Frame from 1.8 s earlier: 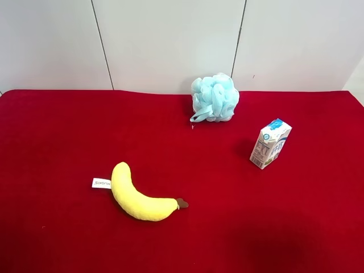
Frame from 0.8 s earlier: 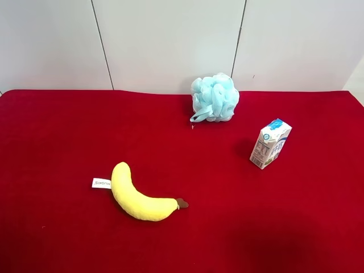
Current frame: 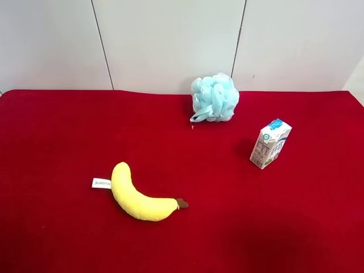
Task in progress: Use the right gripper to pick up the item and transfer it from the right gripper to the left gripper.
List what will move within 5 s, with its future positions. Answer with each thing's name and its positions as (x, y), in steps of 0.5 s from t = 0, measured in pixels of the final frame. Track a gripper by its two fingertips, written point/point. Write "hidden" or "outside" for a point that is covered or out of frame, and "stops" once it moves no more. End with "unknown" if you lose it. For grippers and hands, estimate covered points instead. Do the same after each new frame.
white and blue milk carton: (271, 144) (271, 144) (271, 144) (271, 144) (271, 144) (271, 144) (271, 144) (271, 144) (273, 140) (275, 124) (253, 115)
right gripper: outside outside outside (291, 127)/(333, 106) (271, 139)/(306, 119) (259, 146)/(290, 128) (259, 151)/(287, 133) (262, 150)/(284, 135) (267, 144)/(283, 133) (269, 128)/(287, 116) (246, 117)/(267, 106)

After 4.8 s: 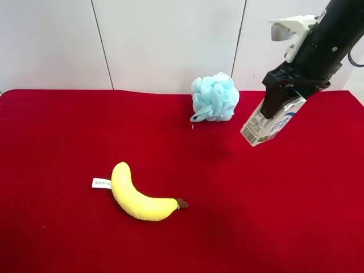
white and blue milk carton: (274, 115) (220, 116) (158, 126) (114, 132) (90, 126) (87, 129) (81, 124) (78, 121) stops
left gripper: outside outside outside outside outside (19, 204)/(1, 150) (57, 185)/(24, 130) (73, 168)/(40, 122) (73, 149)/(50, 122) (72, 150)/(49, 123) (71, 152)/(49, 125)
right gripper: (267, 118)/(287, 106) (215, 116)/(237, 106) (152, 127)/(177, 115) (107, 133)/(136, 121) (82, 125)/(117, 117) (80, 127)/(115, 119) (71, 120)/(109, 115) (67, 117)/(107, 113) (66, 114)/(107, 112) (65, 124)/(116, 126) (64, 139)/(126, 145)

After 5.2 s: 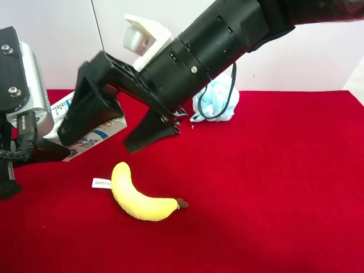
white and blue milk carton: (77, 123) (77, 123) (77, 123) (77, 123) (77, 123) (77, 123) (77, 123) (77, 123) (77, 123) (78, 123) (82, 132)
left gripper: (71, 152)/(48, 125) (71, 152)/(48, 125) (71, 152)/(48, 125) (71, 152)/(48, 125) (71, 152)/(48, 125) (71, 152)/(48, 125) (71, 152)/(48, 125) (71, 152)/(48, 125) (71, 152)/(48, 125) (71, 152)/(49, 125) (76, 159)/(54, 135)
right gripper: (64, 143)/(129, 151) (118, 194)/(173, 175) (162, 224)/(205, 166) (261, 215)/(295, 173) (346, 205)/(363, 177) (354, 202)/(363, 175) (354, 202)/(363, 175) (353, 204)/(363, 177) (353, 205)/(363, 178) outside outside

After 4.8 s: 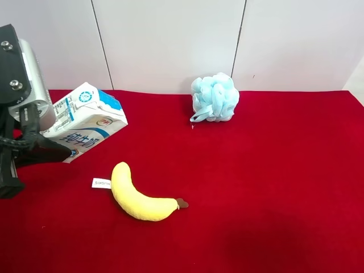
white and blue milk carton: (78, 123) (88, 145) (81, 149) (75, 122) (76, 133) (79, 140) (81, 143) stops
left gripper: (72, 152)/(49, 126) (83, 169)/(61, 148) (76, 172)/(57, 155) (71, 144)/(55, 130) (75, 152)/(59, 139) (85, 154)/(53, 141) outside outside outside outside outside

